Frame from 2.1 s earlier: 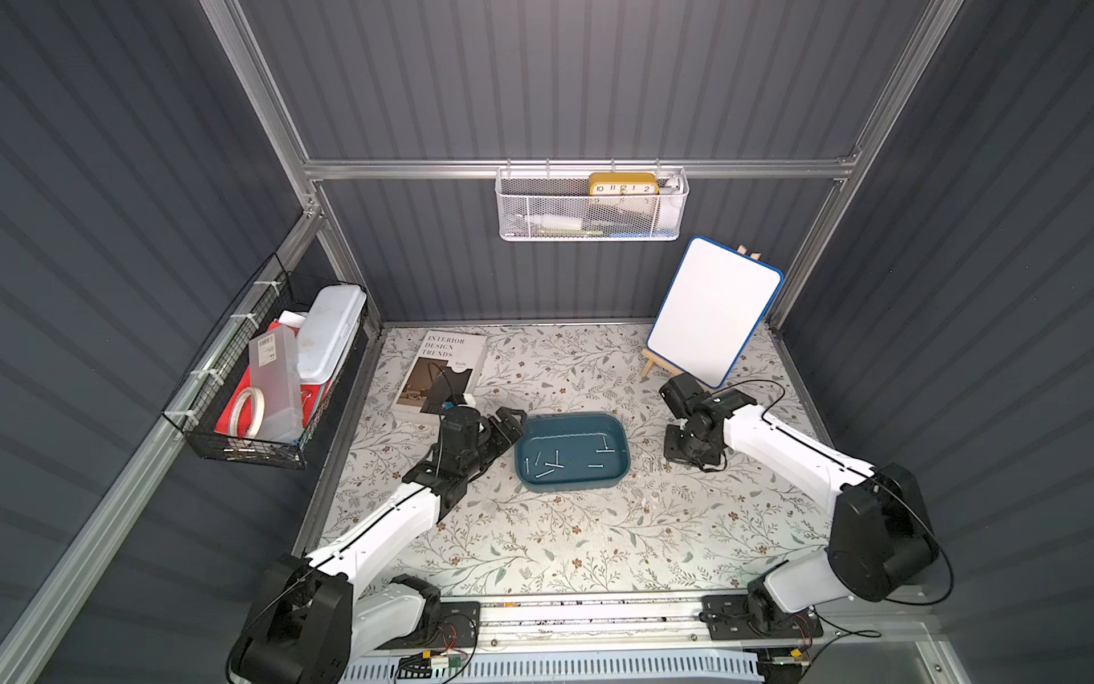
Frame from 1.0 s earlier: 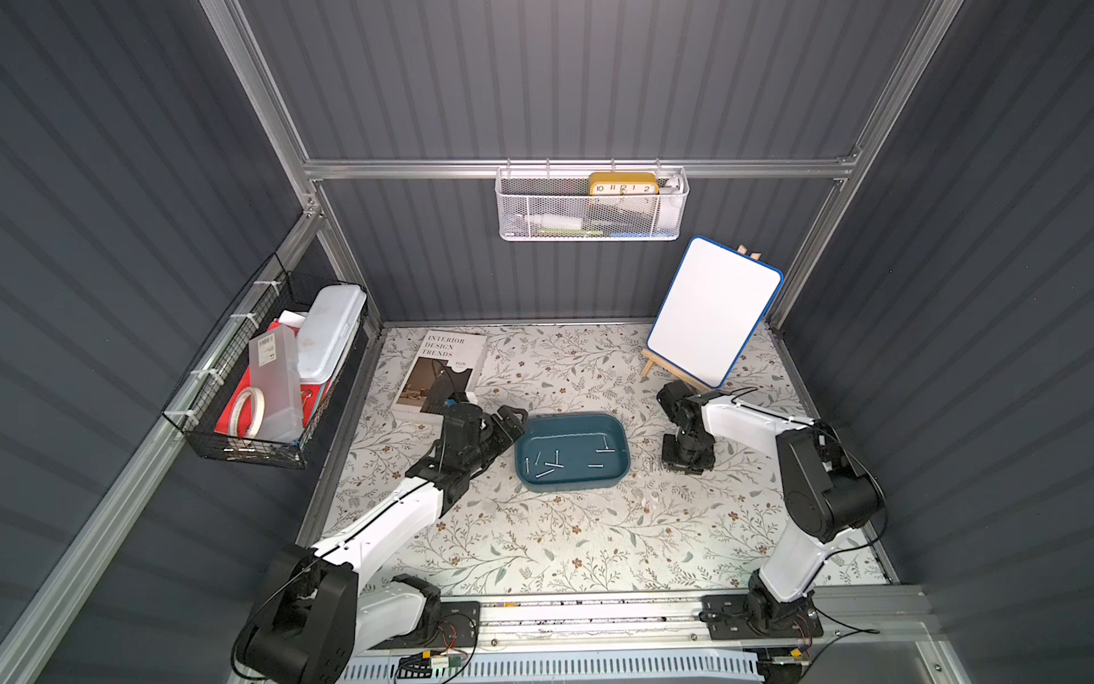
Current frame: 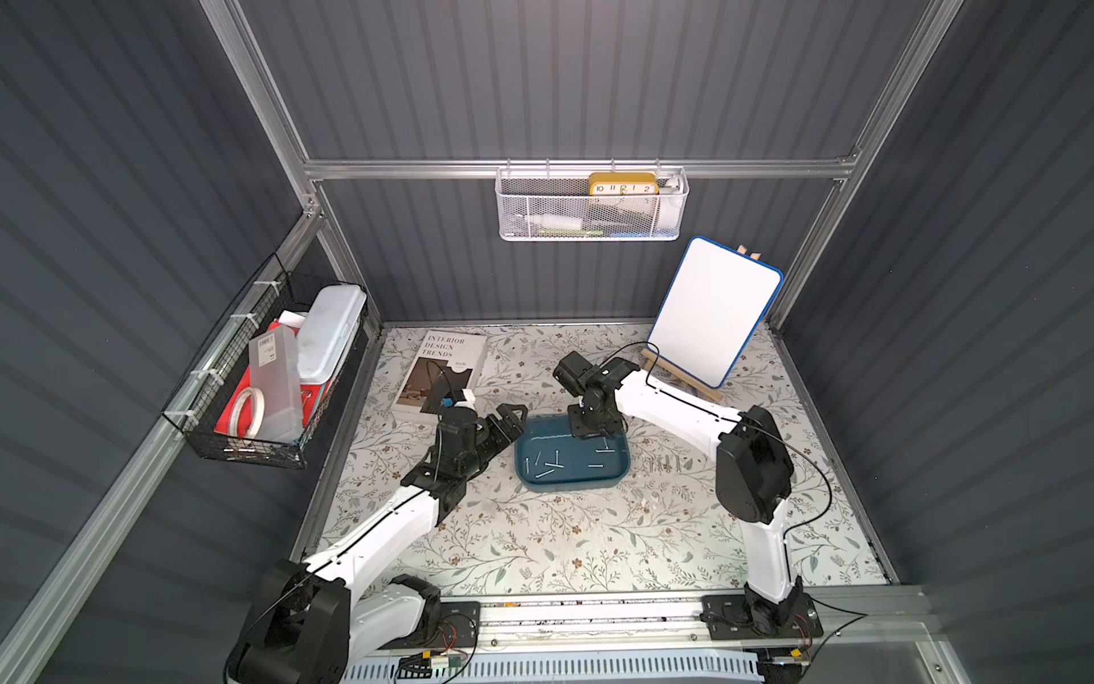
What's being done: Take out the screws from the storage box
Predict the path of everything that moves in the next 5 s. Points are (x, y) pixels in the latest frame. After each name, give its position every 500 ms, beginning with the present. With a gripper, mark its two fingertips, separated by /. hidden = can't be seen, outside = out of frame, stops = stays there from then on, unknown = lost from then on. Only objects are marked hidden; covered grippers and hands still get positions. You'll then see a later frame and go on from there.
robot's right gripper: (583, 429)/(594, 427) (596, 431)/(607, 429) (601, 442)/(610, 440) (602, 445)/(610, 444) (603, 445)/(605, 444) (600, 436)/(602, 436) (601, 434)/(603, 434) (627, 432)/(630, 432) (653, 472)/(655, 471) (649, 494)/(651, 494) (645, 497)/(655, 497)

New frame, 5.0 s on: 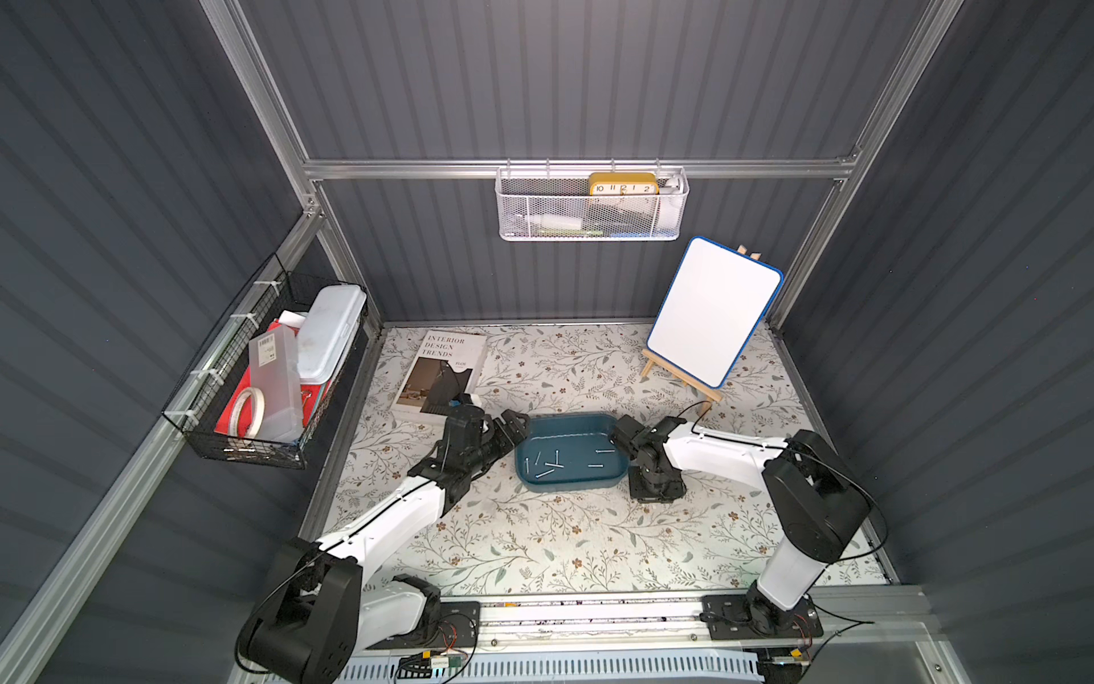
small silver screw: (595, 465) (595, 465) (595, 465) (602, 448) (598, 460) (591, 460) (584, 456) (583, 453) (586, 445) stops
robot's left gripper: (503, 439)/(528, 418) (503, 436)/(528, 414) (502, 434)/(526, 412) (500, 437)/(524, 416) (499, 438)/(523, 416) (497, 405)/(521, 381) (494, 415)/(518, 390) (496, 429)/(519, 404) (498, 434)/(520, 409) stops
robot's right gripper: (645, 497)/(655, 497) (634, 456)/(655, 456) (618, 442)/(638, 444) (619, 435)/(621, 435) (621, 439)/(624, 439) (623, 466)/(625, 467) (615, 463)/(617, 464) (607, 460)/(609, 460) (613, 446)/(615, 445) stops

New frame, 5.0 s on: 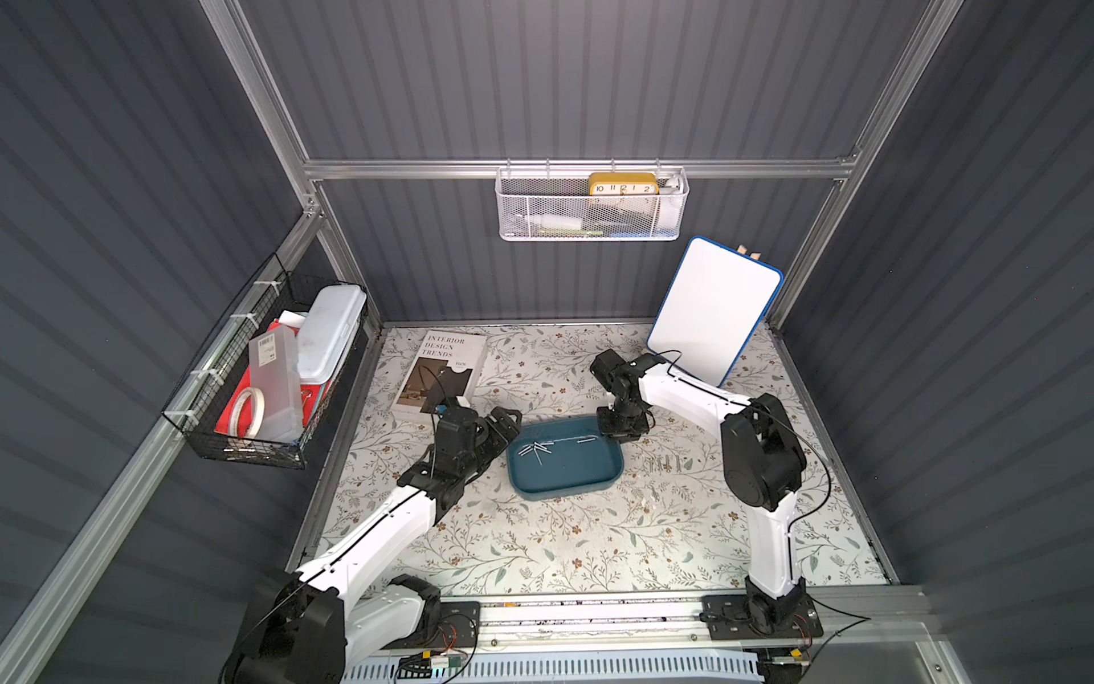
small silver screw: (588, 438) (591, 445) (595, 453) stops
small silver screw: (554, 443) (552, 443) (550, 443) hidden hidden hidden (549, 465) stops
robot's right gripper: (608, 440)/(618, 439) (614, 421)/(628, 419) (555, 440)/(569, 432) (539, 444)/(553, 436) (541, 454)/(550, 448) (547, 453)/(551, 451) (563, 462)/(564, 461) (560, 462)/(569, 457) (542, 448)/(551, 440) stops

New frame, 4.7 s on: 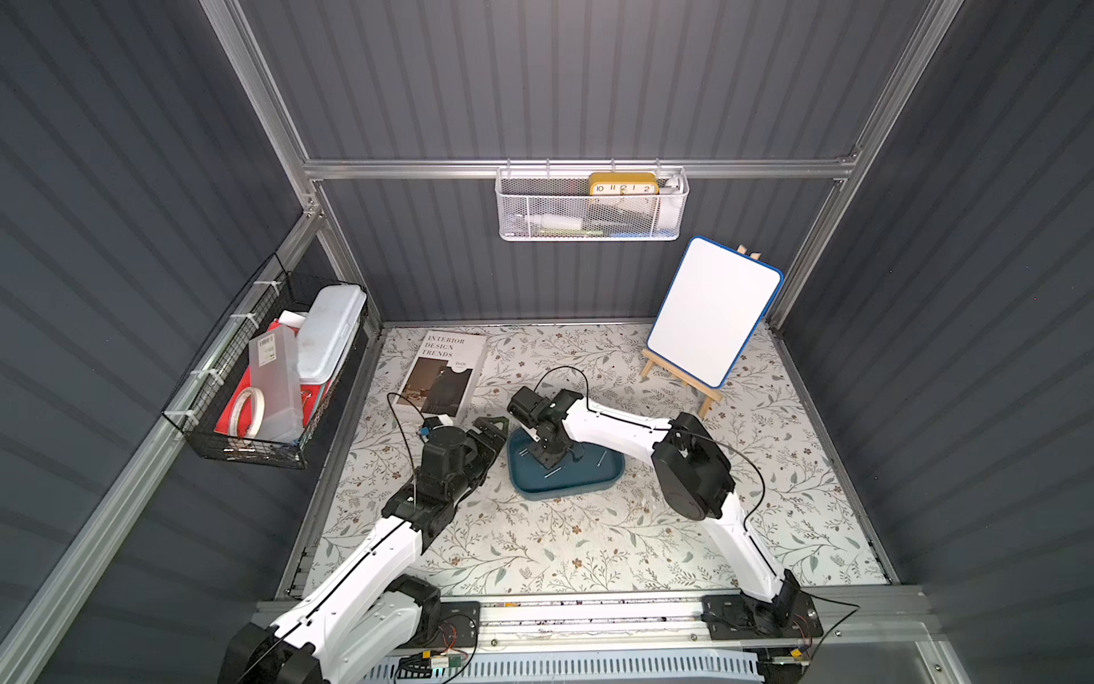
robot's right gripper: (549, 450)/(553, 446) (552, 450)/(554, 448) (569, 454)/(571, 451) (569, 452)/(571, 450) (569, 449)/(571, 448) (577, 449)/(579, 448) (618, 456)/(620, 455) (674, 479)/(675, 479) (678, 478)/(685, 479) (662, 451)/(672, 453) (571, 429)/(584, 427)

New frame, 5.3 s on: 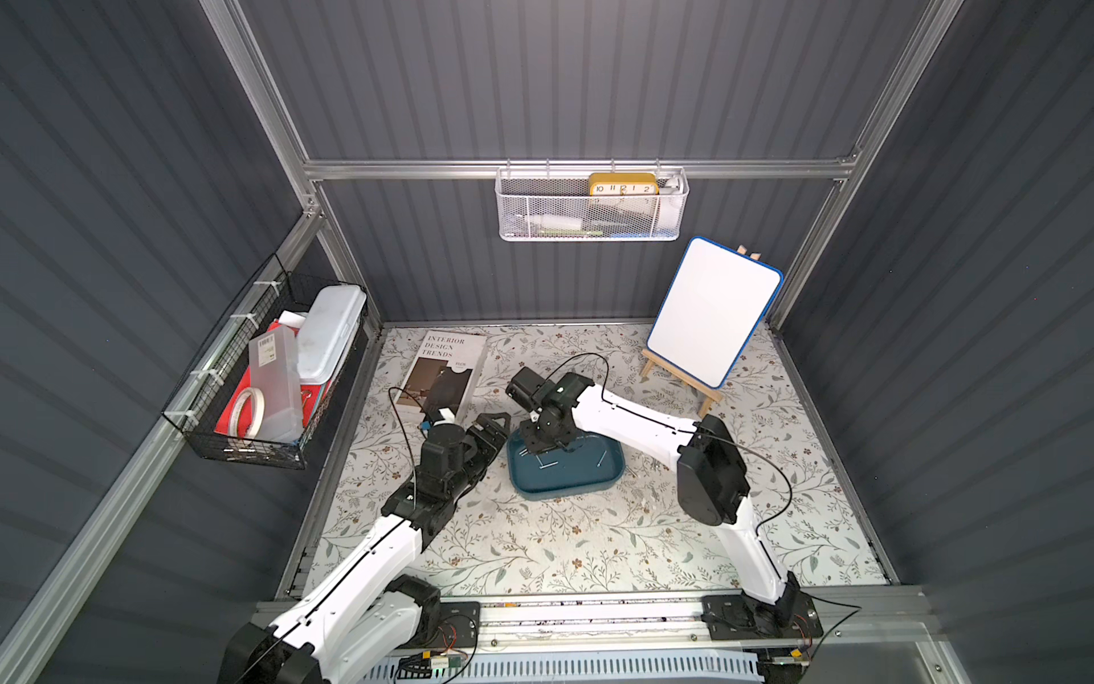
small silver screw: (538, 457) (538, 457) (538, 457) hidden hidden (561, 462) stops
robot's right gripper: (533, 442)/(545, 438) (529, 447)/(539, 444) (531, 449)/(538, 447) (546, 446)/(549, 444) (563, 455)/(568, 452) (571, 452)/(574, 451) (573, 443)/(575, 442) (579, 439)/(579, 439) (578, 444)/(591, 439) (583, 456)/(596, 451) (580, 458)/(588, 455)

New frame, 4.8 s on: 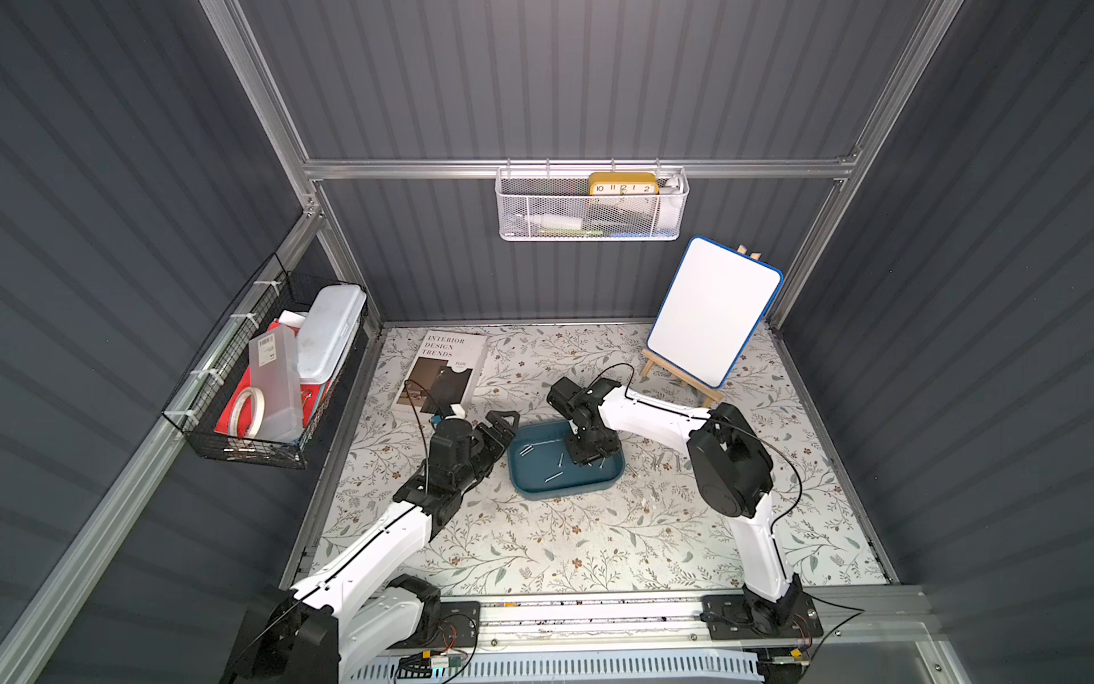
robot's right gripper: (580, 458)/(591, 453) (583, 456)/(584, 455) (593, 444)/(594, 443) (588, 435)/(589, 435) (593, 429)/(594, 429) (626, 439)/(627, 439) (666, 477)/(667, 477) (662, 487)/(663, 487) (660, 489)/(663, 489) (660, 475)/(666, 474) (653, 449)/(667, 451)

